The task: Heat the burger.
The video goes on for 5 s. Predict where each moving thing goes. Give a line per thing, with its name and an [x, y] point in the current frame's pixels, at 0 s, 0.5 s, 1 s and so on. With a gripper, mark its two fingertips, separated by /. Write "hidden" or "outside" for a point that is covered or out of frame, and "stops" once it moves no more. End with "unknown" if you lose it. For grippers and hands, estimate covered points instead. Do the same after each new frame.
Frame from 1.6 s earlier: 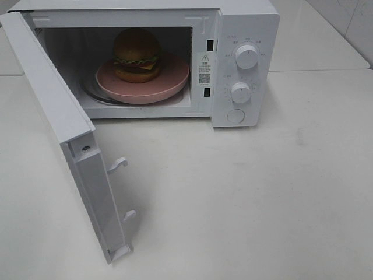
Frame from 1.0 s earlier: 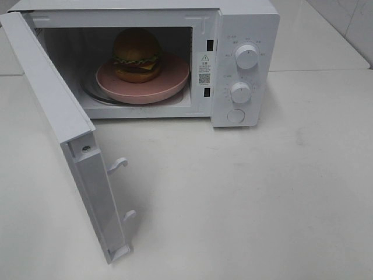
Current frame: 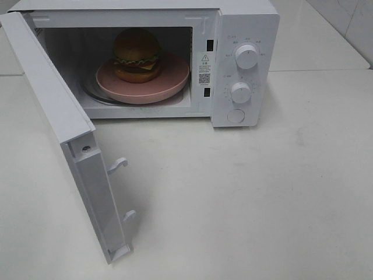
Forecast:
white microwave door: [63, 126] [63, 126] [63, 126] [63, 126] [63, 126] [63, 126] [63, 126] [63, 126] [79, 117] [106, 94] [116, 80]
left gripper: outside outside outside outside outside outside outside [3, 108]/[7, 113] [41, 105]/[45, 108] [83, 92]/[88, 94] [118, 76]/[123, 78]

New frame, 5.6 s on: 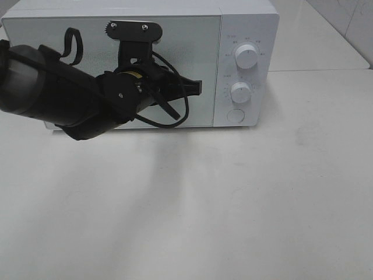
left gripper: [161, 72]/[166, 73] [178, 102]/[183, 105] [195, 133]/[199, 137] [158, 169]/[162, 172] [73, 146]/[76, 150] outside outside outside outside outside outside

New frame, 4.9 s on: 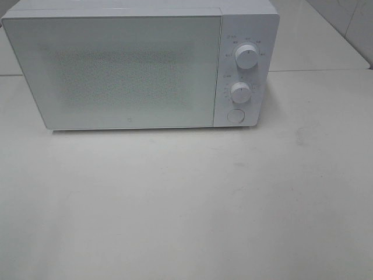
right gripper: outside outside outside outside [337, 54]/[341, 49] [311, 49]/[318, 44] [295, 67]/[309, 65] [280, 85]/[301, 85] [264, 98]/[292, 100] [248, 95]/[278, 96] [232, 91]/[264, 92]

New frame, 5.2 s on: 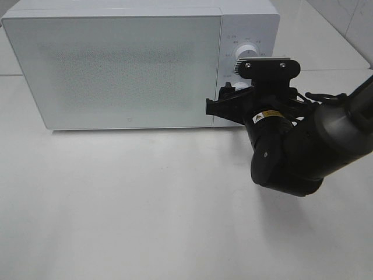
right gripper: [226, 89]/[259, 90] [225, 89]/[255, 91] [227, 91]/[253, 92] [229, 93]/[251, 93] [231, 92]/[250, 94] [233, 87]/[249, 98] [239, 85]/[244, 102] [240, 84]/[242, 102] [241, 84]/[240, 102] [243, 83]/[238, 102] [244, 83]/[237, 101]

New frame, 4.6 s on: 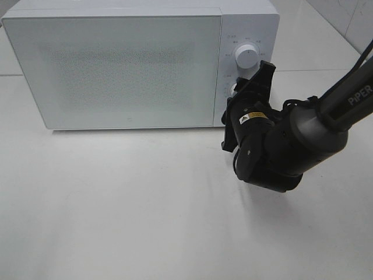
right gripper: [244, 83]/[237, 101] [244, 83]/[237, 101] [244, 83]/[237, 101] [244, 78]/[241, 106] [237, 70]/[244, 105] [221, 100]/[239, 120] [236, 140]/[248, 144] [258, 177]/[265, 169] [313, 203]/[317, 197] [361, 218]/[365, 213] outside

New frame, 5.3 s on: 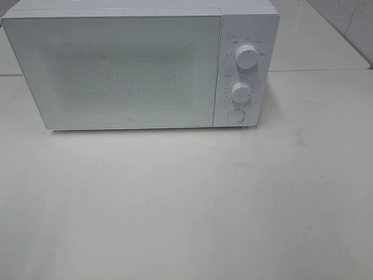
right gripper: outside outside outside outside outside [347, 59]/[350, 52] [323, 71]/[328, 64] [322, 91]/[328, 84] [279, 112]/[285, 109] [238, 137]/[244, 137] [236, 136]/[242, 136]

